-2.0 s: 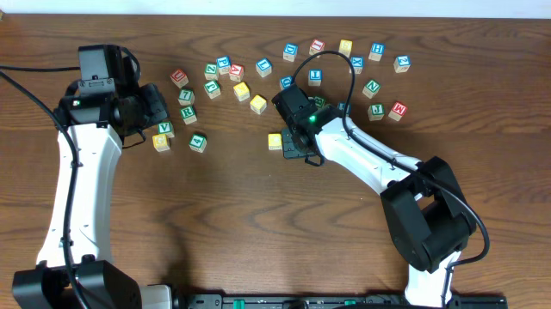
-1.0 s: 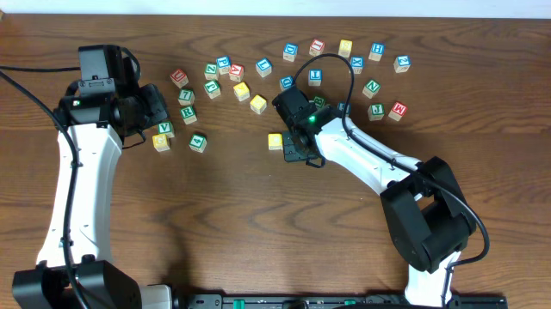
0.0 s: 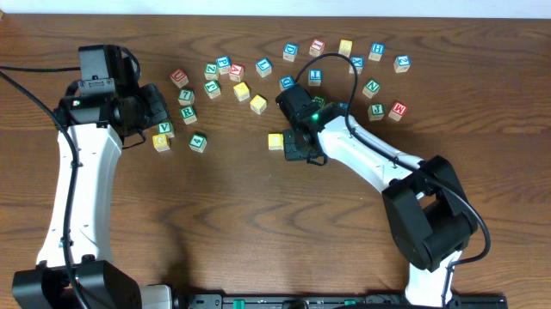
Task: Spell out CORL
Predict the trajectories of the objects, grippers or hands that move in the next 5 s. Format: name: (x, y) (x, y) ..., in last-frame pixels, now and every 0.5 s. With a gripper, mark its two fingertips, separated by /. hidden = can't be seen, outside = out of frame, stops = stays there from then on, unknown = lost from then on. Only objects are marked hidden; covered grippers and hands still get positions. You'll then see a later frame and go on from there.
robot's right gripper: (301, 150)/(301, 150) (303, 150)/(303, 150) (301, 150)/(301, 150) (315, 139)/(315, 139) (329, 134)/(329, 134) (326, 133)/(326, 133) (323, 129)/(323, 129) (322, 129)/(322, 129) (321, 133)/(321, 133) (318, 133)/(318, 133) (321, 137)/(321, 137)

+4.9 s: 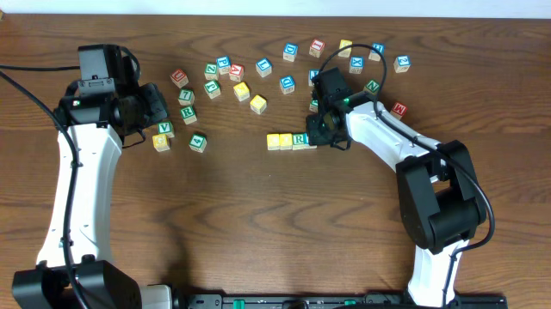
robot's left gripper: (155, 108)/(156, 107) (157, 109)/(159, 108) (167, 110)/(169, 109) (157, 110)/(159, 110) stops
robot's right gripper: (319, 136)/(319, 136) (322, 118)/(322, 118) (292, 107)/(292, 107) (271, 120)/(271, 120) (275, 125)/(275, 125) (277, 129)/(277, 129) (277, 129)/(277, 129) (277, 128)/(277, 128) (280, 129)/(280, 129) (281, 130)/(281, 130) (277, 124)/(278, 124)

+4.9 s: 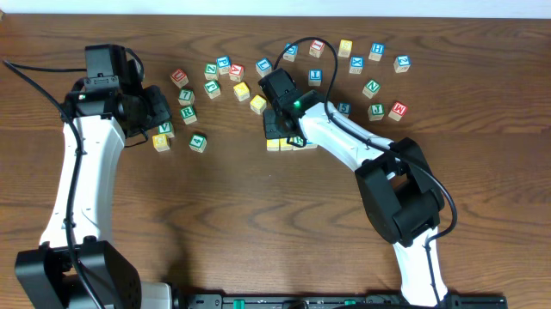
robot's left gripper: (158, 112)/(159, 112) (157, 109)/(158, 108) (127, 114)/(129, 113) (127, 116)/(129, 115) (127, 117)/(129, 116) (127, 117)/(129, 116) (135, 116)/(136, 115) (179, 116)/(181, 116) (223, 129)/(224, 129) (232, 130)/(233, 130) (243, 126)/(244, 126)
robot's right gripper: (279, 126)/(279, 126) (263, 118)/(265, 118) (250, 129)/(250, 129) (258, 136)/(258, 136) (262, 136)/(262, 136) (264, 136)/(264, 136) (287, 125)/(287, 125) (321, 126)/(321, 126) (336, 135)/(336, 135) (331, 140)/(331, 140) (324, 140)/(324, 140)

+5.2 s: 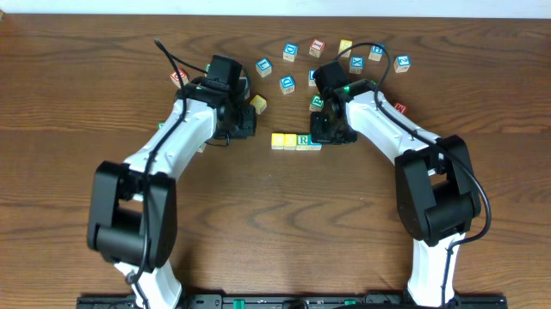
robot's left gripper: (245, 129)/(247, 129) (253, 135)/(254, 135) (258, 133)/(259, 133) (265, 137)/(267, 137) (266, 139)/(267, 139) (263, 137)/(264, 137) (263, 138)/(264, 138) (262, 138)/(263, 138) (260, 137)/(261, 137) (258, 137)/(260, 137) (227, 124)/(228, 124)
robot's right gripper: (323, 139)/(324, 139) (323, 137)/(323, 137) (322, 137)/(322, 137) (321, 138)/(321, 138) (319, 137)/(320, 137) (316, 138)/(316, 138) (316, 139)/(318, 139) (314, 139)/(321, 140) (315, 139)/(321, 140) (319, 140)/(326, 141) (330, 130)/(337, 131)

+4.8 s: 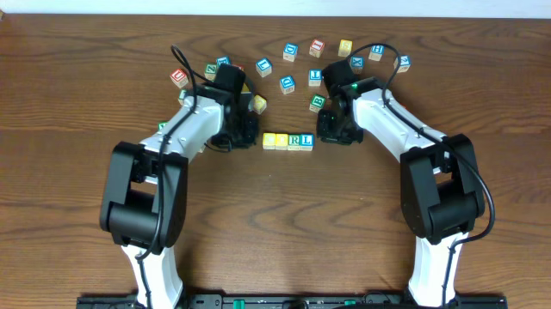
robot's left gripper: (245, 141)/(247, 141) (172, 78)/(192, 77) (110, 74)/(163, 68) (110, 74)/(163, 68) (110, 74)/(163, 68) (110, 74)/(163, 68) (110, 74)/(163, 68) (110, 74)/(163, 68) (109, 95)/(162, 88) (102, 115)/(157, 109) (123, 166)/(171, 160)
robot's right gripper: (327, 138)/(334, 139) (335, 105)/(350, 106) (350, 89)/(400, 88) (376, 99)/(432, 98) (415, 85)/(473, 86) (407, 150)/(458, 147) (393, 176)/(437, 173) stops

